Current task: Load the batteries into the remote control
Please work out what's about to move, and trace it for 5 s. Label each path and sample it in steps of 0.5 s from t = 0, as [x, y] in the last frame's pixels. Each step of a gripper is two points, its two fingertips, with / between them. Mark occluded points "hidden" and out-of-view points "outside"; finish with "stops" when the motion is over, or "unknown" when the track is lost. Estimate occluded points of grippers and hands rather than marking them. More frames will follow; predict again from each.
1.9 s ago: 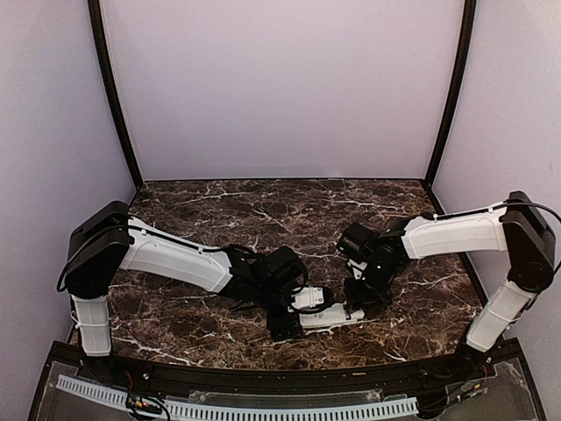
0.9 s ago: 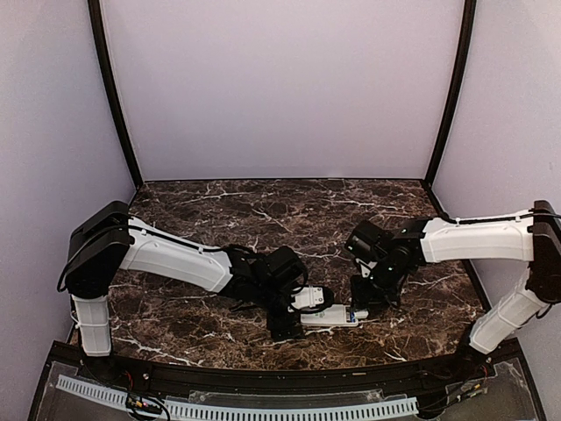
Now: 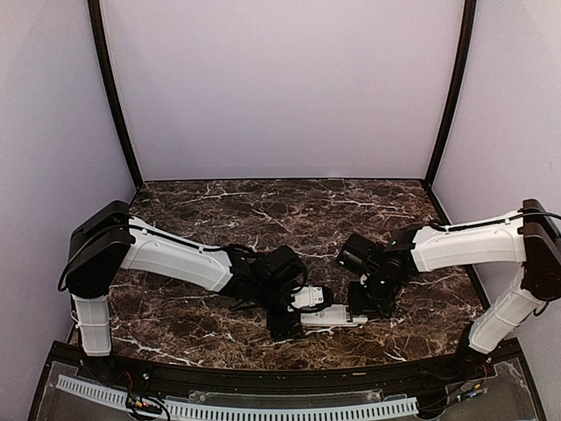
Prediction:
robot's right gripper: [353, 313]/[365, 314] [352, 313]/[365, 314] [351, 314]/[365, 315] [350, 315]/[366, 315] [350, 315]/[367, 315] [355, 306]/[367, 306] [362, 307]/[362, 307] [355, 308]/[355, 308] [350, 314]/[350, 314] [351, 311]/[351, 311] [375, 311]/[375, 311]

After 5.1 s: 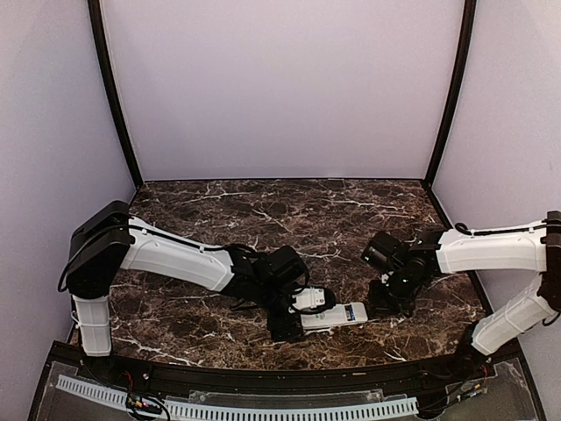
robot's left gripper: [301, 309]/[303, 340] [297, 300]/[301, 322] [286, 312]/[288, 318] [286, 320]/[288, 325] [291, 319]/[292, 325] stops
robot's right gripper: [378, 312]/[378, 312] [379, 313]/[379, 313] [369, 302]/[369, 302] [356, 309]/[356, 309] [349, 312]/[349, 312] [349, 303]/[349, 303] [378, 312]/[378, 312] [368, 315]/[368, 315] [363, 316]/[363, 316] [364, 315]/[364, 315] [365, 302]/[365, 302]

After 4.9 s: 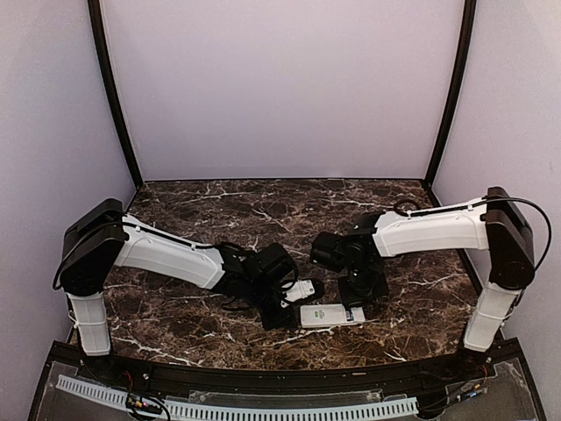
robot's right gripper: [365, 304]/[365, 304] [358, 308]/[358, 308] [351, 313]/[351, 313] [359, 298]/[359, 298] [377, 314]/[377, 314] [369, 314]/[369, 314] [365, 314]/[365, 314] [361, 313]/[361, 313] [371, 310]/[371, 310] [348, 298]/[348, 298] [346, 310]/[346, 310]

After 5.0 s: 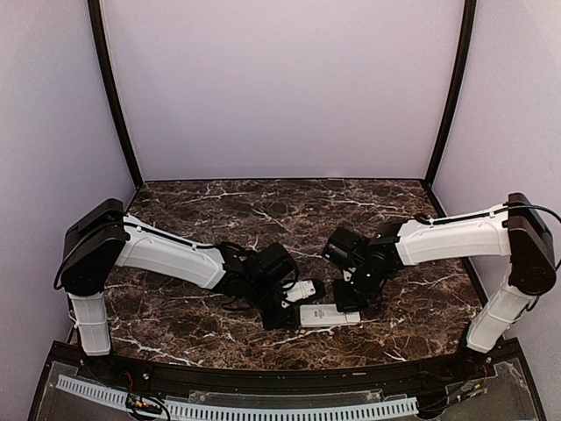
white battery cover: [352, 313] [352, 313] [352, 313] [352, 313] [352, 313] [350, 313] [348, 314] [348, 314] [348, 314] [348, 320] [342, 324]
robot's left gripper: [295, 321]/[297, 327] [295, 321]/[297, 327] [296, 322]/[298, 327] [296, 322]/[298, 327] [296, 322]/[298, 327] [296, 322]/[297, 327] [296, 322]/[297, 327] [293, 305]/[298, 323] [241, 217]/[262, 235] [237, 218]/[259, 234] [241, 220]/[262, 236]
robot's right gripper: [346, 310]/[346, 310] [348, 304]/[348, 304] [346, 312]/[346, 312] [347, 307]/[347, 307] [375, 308]/[375, 308] [357, 319]/[357, 319] [360, 319]/[360, 319] [339, 277]/[368, 264] [297, 318]/[311, 284] [308, 326]/[313, 307] [307, 324]/[312, 307]

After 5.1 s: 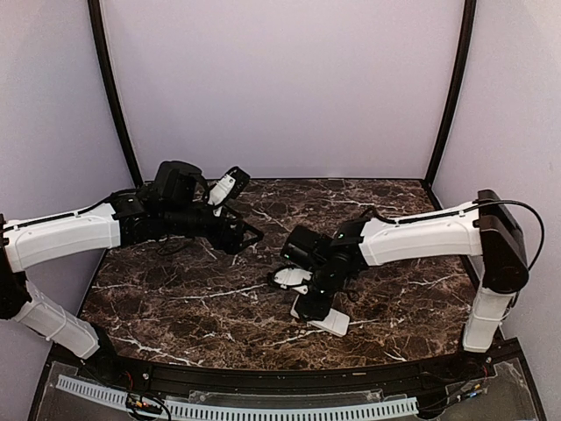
white remote control: [320, 316] [310, 284] [312, 285] [313, 284] [310, 283] [312, 287] [321, 307] stops
white battery cover: [340, 325] [320, 303] [319, 305] [318, 304] [312, 302] [314, 306] [329, 321] [330, 324] hidden hidden hidden
robot's left gripper: [242, 219]/[262, 236] [249, 225]/[266, 242] [260, 258]/[270, 280] [283, 271]/[293, 293] [290, 266]/[303, 278] [290, 271]/[303, 281] [280, 262]/[294, 271] [274, 264]/[290, 273] [283, 266]/[291, 271] [288, 272]/[292, 274] [294, 275]/[298, 277]
robot's right gripper: [303, 317]/[310, 300] [301, 282]/[312, 268] [304, 280]/[315, 267] [304, 276]/[317, 266] [299, 267]/[317, 264] [302, 268]/[319, 267] [306, 294]/[324, 290] [299, 296]/[324, 288] [327, 286]/[328, 286] [336, 338]/[336, 338] [337, 341]/[337, 341]

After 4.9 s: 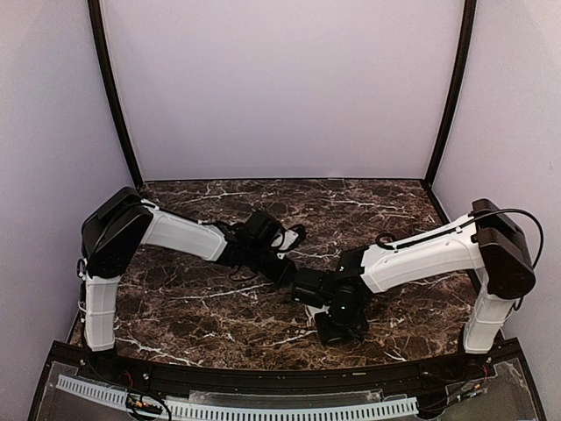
white remote control: [322, 310] [320, 309] [317, 304] [317, 304] [317, 305] [316, 302] [316, 301] [317, 301] [319, 300] [322, 292] [311, 283]
white battery cover: hidden hidden hidden [326, 320] [327, 321] [327, 318] [329, 316] [329, 316] [329, 313] [329, 307] [312, 299]
robot's left gripper: [294, 275]/[298, 277] [297, 277]/[300, 280] [298, 278]/[301, 281] [297, 278]/[301, 281] [298, 278]/[301, 281] [298, 278]/[300, 280] [274, 253]/[289, 264] [253, 207]/[276, 219] [253, 211]/[275, 223] [256, 220]/[276, 230] [279, 251]/[301, 262]
robot's right gripper: [337, 341]/[337, 341] [335, 335]/[335, 335] [333, 329]/[333, 329] [336, 326]/[336, 326] [341, 335]/[341, 335] [335, 326]/[335, 326] [314, 300]/[349, 285] [293, 295]/[321, 277] [296, 297]/[312, 288] [305, 279]/[323, 275] [298, 261]/[316, 263]

